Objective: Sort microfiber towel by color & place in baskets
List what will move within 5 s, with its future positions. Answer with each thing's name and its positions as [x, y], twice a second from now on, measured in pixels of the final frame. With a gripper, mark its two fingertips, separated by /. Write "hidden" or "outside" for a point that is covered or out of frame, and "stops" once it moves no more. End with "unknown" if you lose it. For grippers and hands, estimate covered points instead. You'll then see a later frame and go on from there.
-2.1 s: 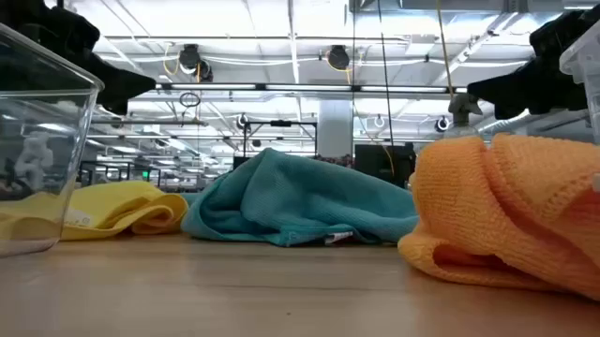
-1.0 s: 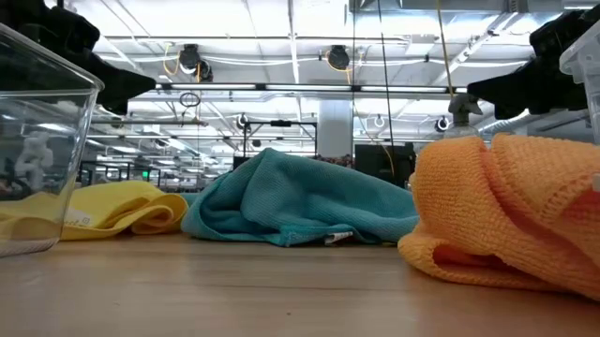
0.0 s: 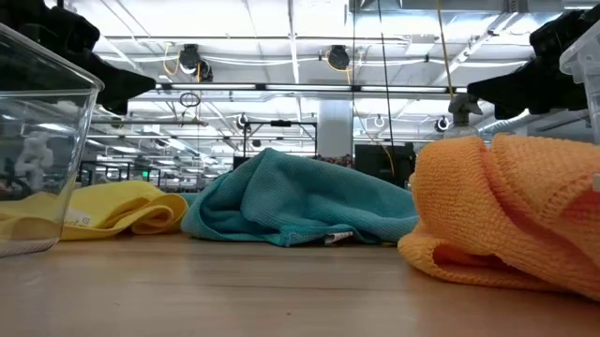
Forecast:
robot's right gripper: [467, 88]/[467, 88] [467, 88]/[467, 88] [467, 88]/[467, 88] [469, 91]/[469, 91] [473, 89]/[473, 89] [485, 80]/[485, 80] [478, 66]/[478, 66] [400, 53]/[399, 54] [331, 76]/[326, 84] [335, 131]/[320, 140] [314, 183]/[299, 181]

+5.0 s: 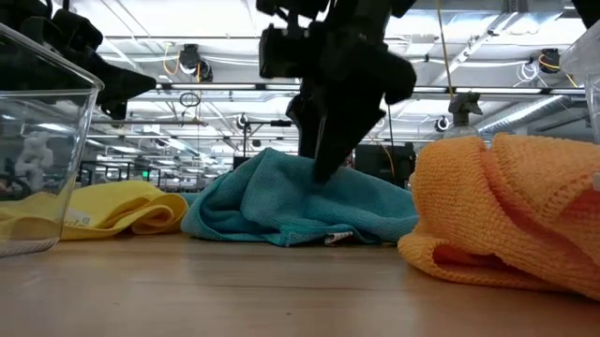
teal microfiber towel: [298, 202] [298, 205] [294, 202] [298, 153] [313, 64] [339, 29] [365, 28] [382, 43] [361, 64] [311, 202] [317, 208]
robot's left gripper: [152, 84]/[151, 84] [151, 85]/[150, 85] [151, 71]/[151, 71] [142, 22]/[141, 21] [154, 4]/[153, 2] outside outside outside outside outside [248, 23]/[247, 22]
robot's right gripper: [314, 183]/[299, 181] [321, 254]/[309, 246] [304, 241]/[303, 241] [296, 166]/[295, 166] [295, 43]/[295, 44] outside outside [351, 5]/[346, 10] [355, 5]/[349, 16] [351, 10]/[350, 11] [359, 56]/[363, 69]

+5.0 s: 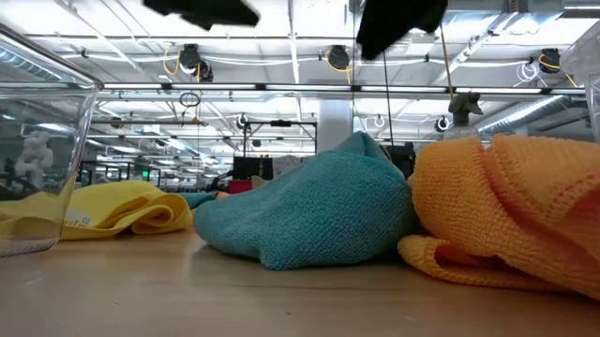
teal microfiber towel: [317, 208] [315, 217] [320, 216] [349, 154] [384, 78] [410, 17] [400, 19] [396, 17] [398, 7] [397, 3] [386, 2]
robot's left gripper: [248, 23]/[247, 22] [228, 48]/[226, 47] [229, 48]/[227, 47] outside outside outside outside outside outside outside outside
robot's right gripper: [359, 56]/[363, 69] [338, 235]/[359, 222] [343, 237]/[345, 236] [346, 61]/[346, 62] outside outside outside outside outside outside outside

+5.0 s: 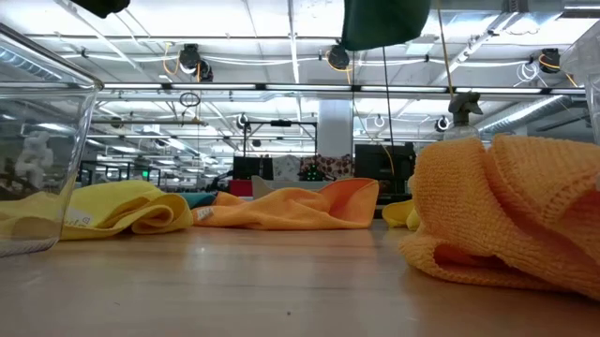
teal microfiber towel: [386, 2] [373, 4] [564, 2] hidden hidden hidden hidden hidden hidden hidden hidden
robot's left gripper: outside outside outside outside outside outside outside outside [224, 39]/[222, 50] [176, 128]/[176, 134] [155, 168]/[152, 180]

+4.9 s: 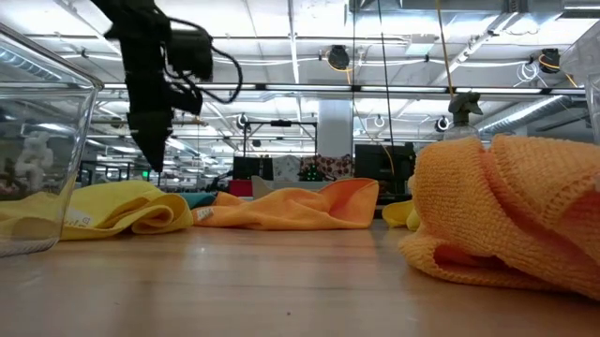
teal microfiber towel: [165, 205] [164, 205] [160, 202] [142, 171] [191, 103] [236, 60] [255, 51] [251, 49] [247, 47] [248, 47] [255, 42]
robot's left gripper: [158, 160]/[156, 171] [149, 194]/[141, 206] [142, 213]/[141, 214] [143, 160]/[142, 160] [185, 83]/[185, 83] [212, 42]/[211, 42] [233, 28]/[232, 30] [232, 17]/[232, 18] [233, 17]/[233, 18] [233, 17]/[233, 19] [237, 10]/[237, 11]
robot's right gripper: outside outside outside outside outside outside outside outside/[302, 5] outside outside outside

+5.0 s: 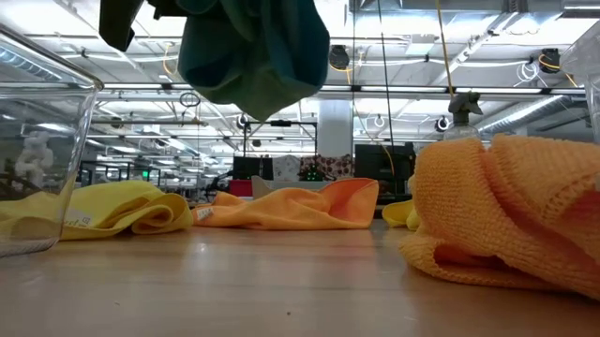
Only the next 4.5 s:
teal microfiber towel: [255, 42] [257, 36] [278, 43] [361, 2] hidden hidden hidden hidden hidden hidden
robot's left gripper: [237, 10]/[237, 11] outside outside outside outside outside outside outside outside outside
robot's right gripper: outside [241, 2]/[263, 15] [292, 18]/[293, 18] outside outside outside outside outside outside outside

